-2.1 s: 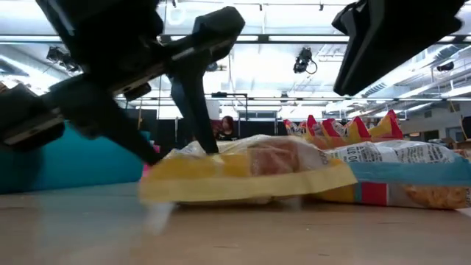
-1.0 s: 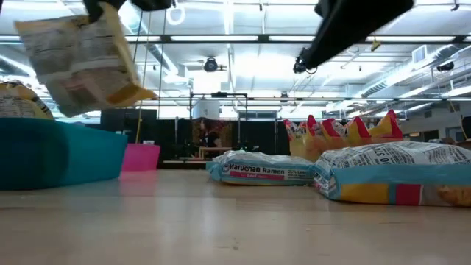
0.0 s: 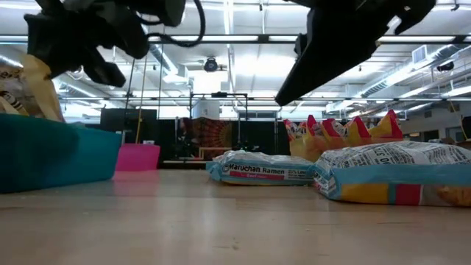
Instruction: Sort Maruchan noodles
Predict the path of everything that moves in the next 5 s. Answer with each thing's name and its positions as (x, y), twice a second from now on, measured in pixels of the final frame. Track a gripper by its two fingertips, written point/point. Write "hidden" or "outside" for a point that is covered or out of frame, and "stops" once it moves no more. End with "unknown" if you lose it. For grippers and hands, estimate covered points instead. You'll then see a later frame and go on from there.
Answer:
yellow ramen packet: (21, 107) (22, 114) (24, 121) stops
robot's left gripper: (32, 85)/(31, 84) (51, 110)/(45, 105) (53, 77)/(38, 60) outside outside outside outside outside outside outside outside
robot's right gripper: (284, 102)/(281, 103) (283, 105)/(281, 106) (285, 102)/(282, 104) outside/(290, 7) outside outside outside outside outside outside outside

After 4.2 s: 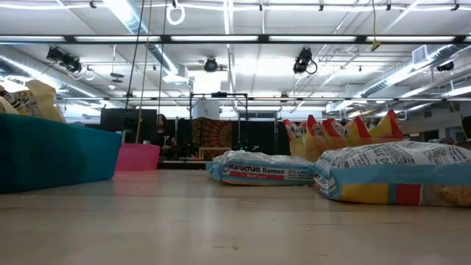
yellow ramen packet: hidden hidden hidden hidden hidden (15, 63) (111, 77) (238, 103) (237, 136) (224, 136) (220, 139)
light blue beef ramen packet: (263, 169) (263, 169) (263, 169) (263, 169) (263, 169) (263, 169) (263, 169) (263, 169) (260, 169) (245, 169) (242, 170)
robot's left gripper: outside outside outside outside outside outside outside outside (217, 50)/(215, 47) (241, 82)/(239, 81) (236, 127)/(226, 129)
robot's right gripper: outside outside outside outside outside outside outside (303, 61)/(298, 81) (283, 104)/(285, 104) (277, 118)/(273, 115) (276, 117)/(269, 111)

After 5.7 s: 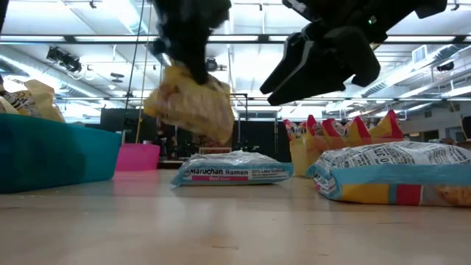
yellow ramen packet: (191, 103) (107, 77) (112, 76) (71, 75) (65, 82) (47, 88) (66, 109) (66, 109) (64, 112) (60, 118) (70, 129)
light blue beef ramen packet: (401, 174) (401, 174) (410, 165) (414, 172) (415, 176) stops
robot's left gripper: (202, 85)/(203, 85) (96, 65)/(98, 66) (109, 70)/(111, 70) (96, 44)/(98, 44) (61, 75)/(63, 75) (33, 83)/(43, 86) (53, 85)/(76, 93) (80, 95)/(92, 99) (80, 103)/(89, 105) (68, 131)/(76, 135) (78, 85)/(85, 87)
robot's right gripper: (270, 103)/(262, 92) (339, 120)/(298, 114) outside/(444, 160) outside outside outside outside outside outside outside outside/(470, 147)

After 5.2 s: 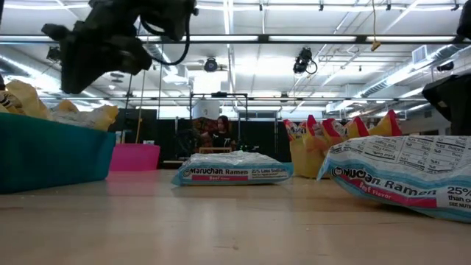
robot's left gripper: (64, 92)/(70, 94) (69, 94)/(74, 94) (188, 47)/(190, 43) (169, 57)/(169, 55) (152, 82)/(151, 80) (172, 59)/(170, 57) (169, 59)/(167, 56) (163, 52)/(160, 48) (171, 3)/outside outside outside
robot's right gripper: outside/(458, 146) outside/(436, 147) (392, 113)/(367, 103) (330, 120)/(333, 116) (407, 106)/(401, 106) (446, 143)/(439, 133) (432, 172)/(424, 161) outside outside outside outside

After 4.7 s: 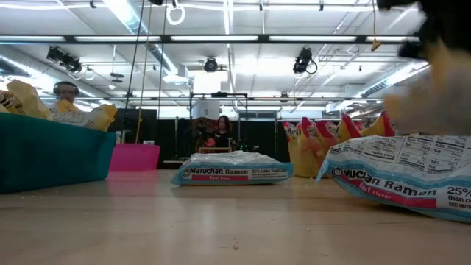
yellow ramen packet: (17, 124) (17, 124) (17, 124) (17, 124) (17, 124) (17, 124) (13, 124) (26, 122) (11, 126) stops
yellow ramen packet: (78, 135) (78, 135) (78, 135) (78, 135) (78, 135) (78, 135) (77, 135) (89, 135) (72, 137) (76, 138) (80, 138)
yellow ramen packet: (442, 99) (340, 26) (317, 3) (306, 0) (191, 17) (73, 43) (43, 87) (55, 109) (41, 117) (43, 122) (45, 124)
robot's left gripper: outside outside outside/(282, 17) (291, 1)/(288, 9) (205, 21)/(202, 21) (32, 41)/(29, 38) (8, 85)/(4, 83) (31, 125)/(29, 122) (8, 105)/(6, 104) (21, 131)/(18, 131) (43, 85)/(25, 77)
robot's right gripper: (456, 80)/(455, 81) outside outside outside outside outside outside/(366, 17) outside/(363, 4) outside/(366, 2) outside outside/(373, 5)

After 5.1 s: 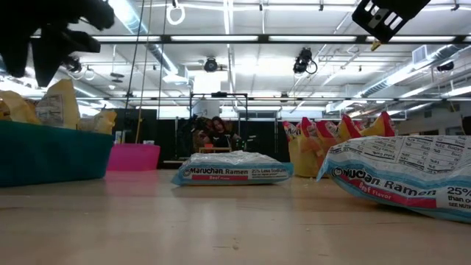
yellow ramen packet: (9, 128) (6, 129) (2, 120) (1, 111) (2, 116) (1, 118) (0, 119) (1, 120) (8, 124) stops
yellow ramen packet: (80, 138) (80, 138) (57, 137) (44, 136) (44, 136) (43, 136) (42, 136) (45, 137) (58, 139) stops
yellow ramen packet: (46, 124) (46, 124) (29, 123) (20, 122) (19, 122) (14, 124) (12, 125) (15, 126) (28, 131) stops
teal plastic bin: (33, 153) (33, 153) (15, 153) (7, 153) (7, 153) (6, 153) (5, 153) (8, 153) (20, 154) stops
light blue beef ramen packet: (415, 176) (415, 176) (415, 176) (415, 176) (415, 176) (415, 176) (415, 176) (415, 176) (415, 176) (415, 176) (406, 175)
robot's left gripper: (44, 87)/(21, 80) (6, 127)/outside outside outside (6, 73)/outside outside outside outside outside (146, 20)/(147, 14) (263, 59)/(267, 42)
robot's right gripper: outside/(377, 5) outside/(383, 4) outside/(383, 11) outside/(372, 16) outside/(380, 16) (428, 45)/(398, 69) (417, 21)/(386, 47) (421, 25)/(387, 48) outside/(431, 33) outside outside

